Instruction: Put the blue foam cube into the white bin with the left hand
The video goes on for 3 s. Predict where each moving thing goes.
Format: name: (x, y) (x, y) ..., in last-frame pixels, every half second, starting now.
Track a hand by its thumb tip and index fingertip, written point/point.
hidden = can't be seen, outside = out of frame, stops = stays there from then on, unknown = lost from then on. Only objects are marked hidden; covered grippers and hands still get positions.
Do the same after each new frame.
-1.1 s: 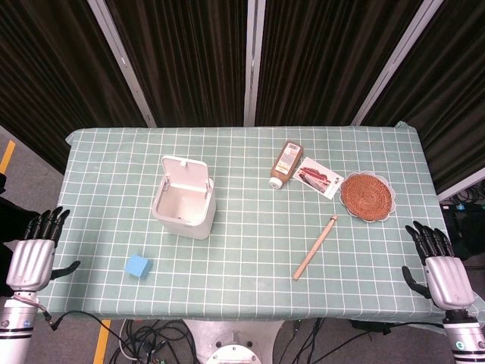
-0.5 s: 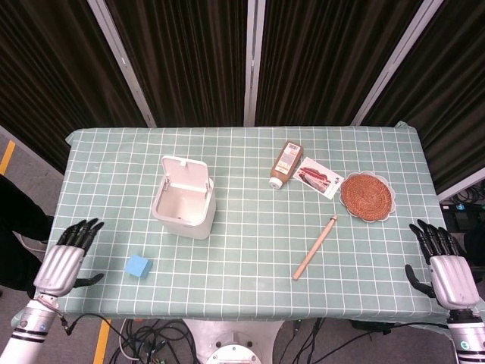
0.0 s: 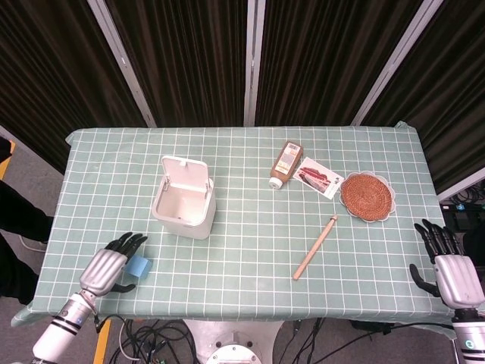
blue foam cube: (139, 266) (139, 267) (136, 263) (131, 224) (155, 202) (180, 208) (195, 220)
left robot hand: (135, 286)/(147, 237) (140, 280)/(148, 253) (139, 275)/(142, 252) (136, 236)/(137, 212) (157, 215)/(163, 185) (158, 216)/(167, 172) (139, 218)/(144, 166)

